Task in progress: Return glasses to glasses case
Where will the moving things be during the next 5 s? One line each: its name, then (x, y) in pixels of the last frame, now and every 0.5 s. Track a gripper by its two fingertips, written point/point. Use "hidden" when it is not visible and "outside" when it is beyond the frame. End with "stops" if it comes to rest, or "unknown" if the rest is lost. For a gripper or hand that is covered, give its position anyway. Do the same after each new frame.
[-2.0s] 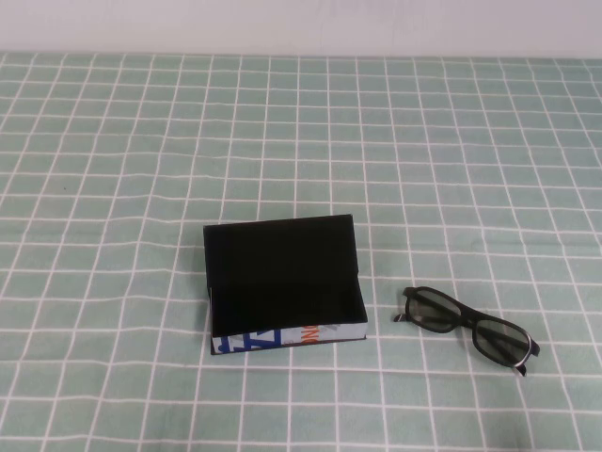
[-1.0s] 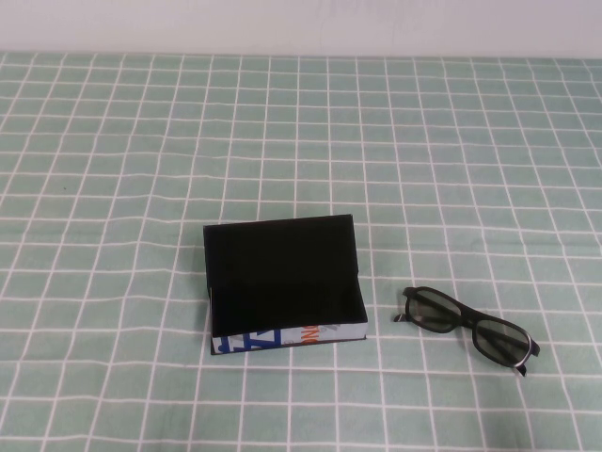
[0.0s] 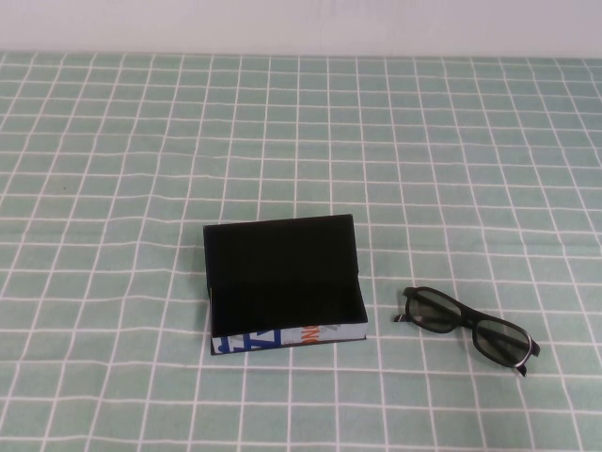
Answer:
black glasses: (468, 327) (468, 327) (468, 327) (468, 327) (468, 327) (468, 327) (468, 325) (468, 318) (468, 310) (460, 297) (417, 265)
robot's left gripper: outside outside outside outside (107, 191)/(107, 191) (135, 228)/(135, 228) (141, 231)/(141, 231) (142, 236)/(142, 236) stops
robot's right gripper: outside outside outside outside (560, 149)/(560, 149) (486, 230)/(500, 212) (458, 308)/(474, 283) (464, 330)/(478, 309) (469, 319)/(471, 318) (464, 291)/(464, 291) (428, 256)/(428, 255)

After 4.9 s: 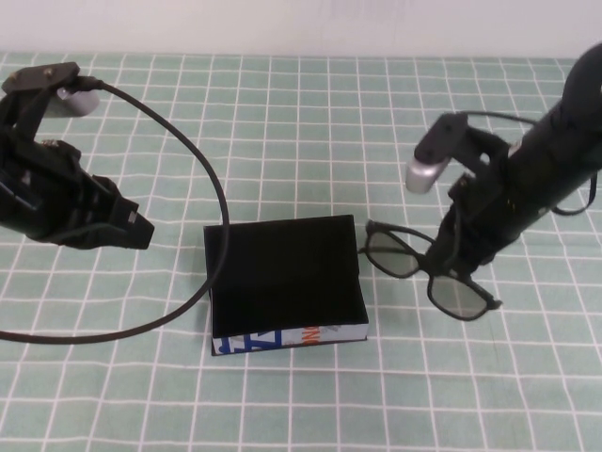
black glasses: (429, 270) (372, 246) (314, 296) (293, 316) (291, 308) (292, 296) (291, 298) (289, 303) (288, 309) (287, 306) (285, 303)
robot's right gripper: (431, 265)/(432, 264) (388, 219)/(388, 218) (311, 290)/(311, 290) (299, 317)/(299, 316) (300, 294)/(301, 294) (297, 273)/(297, 273) (294, 278)/(297, 272) (282, 243)/(287, 232) (314, 313)/(314, 313) (327, 318)/(327, 317) (324, 296)/(324, 296)

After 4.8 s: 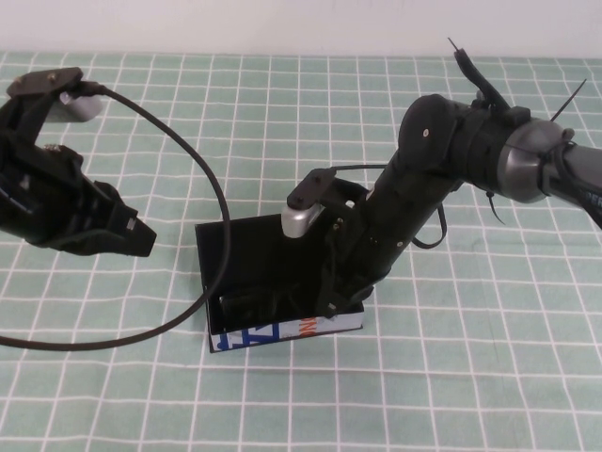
black glasses: (286, 304) (284, 302) (282, 301) (280, 298) (277, 293) (274, 288) (274, 288) hidden hidden hidden hidden
black glasses case: (278, 280) (278, 279) (278, 278) (278, 277) (274, 272) (271, 267) (272, 281) (273, 296) stops
robot's left gripper: (145, 244)/(145, 244) (172, 252)/(172, 252) (313, 343)/(313, 343) (282, 359)/(282, 359) (274, 356)/(274, 356) (248, 338)/(248, 338) (248, 339)/(248, 339) (248, 330)/(248, 330) (265, 320)/(265, 320) (234, 218)/(234, 218) outside
robot's right gripper: (324, 307)/(324, 306) (359, 164)/(360, 164) (363, 142)/(363, 142) (342, 150)/(342, 150) (319, 207)/(319, 207) (319, 196)/(319, 196) (288, 248)/(288, 247) (291, 254)/(291, 254) (297, 285)/(297, 285) (375, 54)/(375, 54) outside

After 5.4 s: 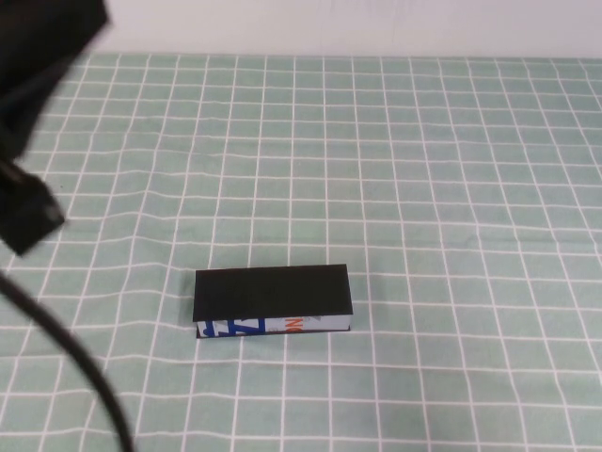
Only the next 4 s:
robot's left gripper: outside (140, 37)/(140, 37) (191, 73)/(191, 73) (149, 62)/(149, 62) outside outside stops

